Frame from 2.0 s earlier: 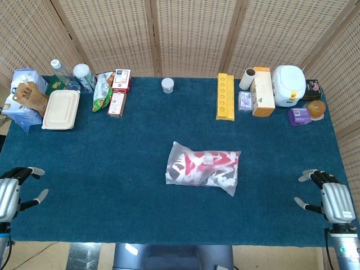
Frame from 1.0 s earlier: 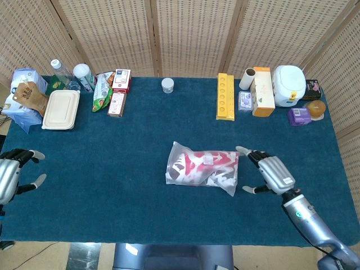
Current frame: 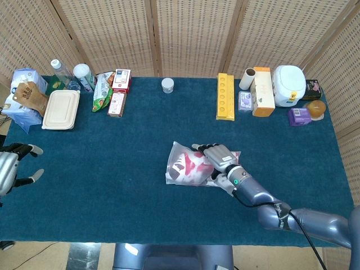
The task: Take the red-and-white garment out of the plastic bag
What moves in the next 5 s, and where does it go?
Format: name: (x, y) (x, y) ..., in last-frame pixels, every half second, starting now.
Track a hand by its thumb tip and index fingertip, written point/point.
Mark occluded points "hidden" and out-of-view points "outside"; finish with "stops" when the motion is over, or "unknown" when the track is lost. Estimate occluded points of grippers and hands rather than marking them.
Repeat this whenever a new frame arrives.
red-and-white patterned garment: (203, 169) (196, 175) (185, 186) (178, 192) (177, 192) (178, 192) (179, 192) (180, 192) (182, 190) (185, 186) (183, 187)
translucent plastic bag: (202, 168) (197, 175) (185, 186) (178, 192) (177, 192) (178, 192) (179, 193) (180, 193) (181, 190) (185, 186) (185, 187)
left robot hand: (43, 170)/(43, 152) (60, 165)/(62, 148) (94, 153)/(101, 138) (123, 164)/(134, 149) (137, 181)/(149, 168) (143, 187)/(155, 173) (147, 190)/(161, 175) (154, 191)/(169, 180) (155, 188)/(168, 181) (157, 183)/(166, 178) (152, 179)/(159, 173)
right robot hand: (209, 179)/(192, 146) (200, 180)/(191, 157) (195, 191)/(182, 166) (188, 196)/(173, 171) (187, 197)/(172, 172) (188, 197)/(173, 172) (188, 198)/(173, 172) (189, 198)/(174, 173) (192, 195)/(177, 169) (195, 191)/(182, 165) (195, 192)/(182, 166)

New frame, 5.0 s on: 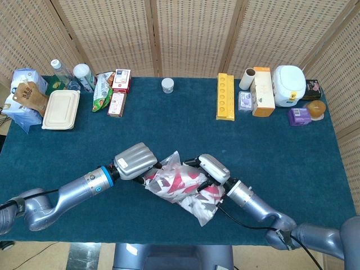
red-and-white patterned garment: (183, 187) (185, 190) (187, 191) (188, 192) (188, 192) (188, 192) (189, 191) (187, 191) (189, 189) (192, 185) (191, 182)
translucent plastic bag: (185, 187) (186, 190) (187, 191) (188, 192) (188, 192) (188, 192) (189, 192) (187, 192) (189, 189) (193, 185) (192, 182)
left robot hand: (152, 179)/(159, 173) (153, 176)/(161, 171) (155, 177)/(162, 171) (156, 176)/(165, 168) (156, 181)/(166, 168) (161, 187)/(177, 173) (160, 176)/(168, 171) (157, 172)/(163, 168) (157, 171)/(162, 167) (156, 169)/(160, 166) (156, 167)/(160, 163)
right robot hand: (195, 192)/(182, 166) (196, 196)/(184, 170) (197, 197)/(185, 171) (198, 197)/(186, 171) (198, 197)/(186, 170) (197, 197)/(184, 170) (198, 197)/(185, 170) (196, 197)/(184, 171) (198, 195)/(186, 170) (201, 191)/(190, 166) (203, 190)/(192, 160)

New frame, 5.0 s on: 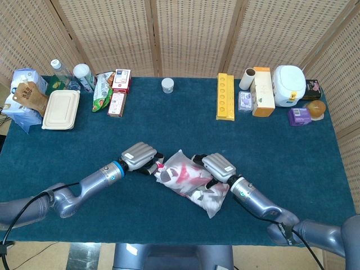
red-and-white patterned garment: (191, 182) (190, 181) (187, 180) (187, 180) (187, 180) (187, 180) (187, 180) (186, 181) (183, 179) (176, 173) (161, 165)
translucent plastic bag: (192, 182) (190, 181) (188, 180) (188, 180) (188, 180) (188, 180) (188, 180) (187, 182) (187, 182) (192, 180) (201, 180)
left robot hand: (156, 167)/(160, 163) (156, 164)/(160, 160) (155, 163)/(158, 159) (155, 163)/(158, 159) (155, 163)/(158, 159) (156, 164)/(159, 160) (156, 164)/(159, 160) (154, 163)/(157, 160) (147, 160)/(151, 157) (138, 156)/(142, 152) (124, 148)/(127, 145)
right robot hand: (203, 190)/(192, 160) (211, 185)/(192, 152) (217, 190)/(203, 172) (209, 200)/(198, 196) (206, 209)/(198, 205) (202, 210)/(193, 207) (199, 210)/(191, 208) (200, 210)/(194, 207) (206, 208)/(200, 206) (216, 201)/(211, 198) (228, 194)/(222, 191)

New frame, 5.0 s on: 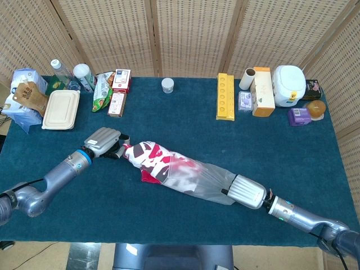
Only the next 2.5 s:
red-and-white patterned garment: (161, 165) (144, 163) stops
translucent plastic bag: (201, 180) (212, 175) (214, 169) (208, 161) stops
left robot hand: (124, 148)/(127, 145) (104, 140)/(107, 134) (103, 152)/(112, 130) (92, 156)/(92, 116) (70, 163)/(62, 125) (53, 180)/(43, 146)
right robot hand: (228, 194)/(222, 191) (243, 183)/(237, 179) (250, 179)/(244, 171) (260, 183)/(242, 156) (274, 180)/(268, 146) (297, 180)/(302, 147)

